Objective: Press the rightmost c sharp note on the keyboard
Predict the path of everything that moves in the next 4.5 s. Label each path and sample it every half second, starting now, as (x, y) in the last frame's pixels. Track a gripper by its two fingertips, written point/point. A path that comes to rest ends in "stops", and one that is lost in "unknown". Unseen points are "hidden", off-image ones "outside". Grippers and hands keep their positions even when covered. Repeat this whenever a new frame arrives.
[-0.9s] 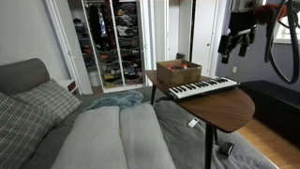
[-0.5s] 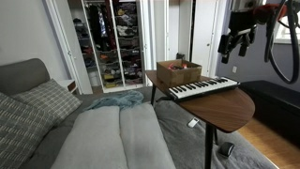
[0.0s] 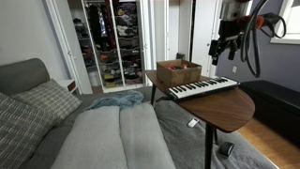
gripper: (230, 60)/(215, 65) (218, 70)/(209, 73) (212, 79)/(210, 79) (208, 81)/(208, 81) (209, 81)/(209, 81) (209, 81)/(209, 81) (210, 83)/(209, 83) (209, 81)/(209, 81) (213, 70)/(209, 71) (223, 59)/(211, 62)

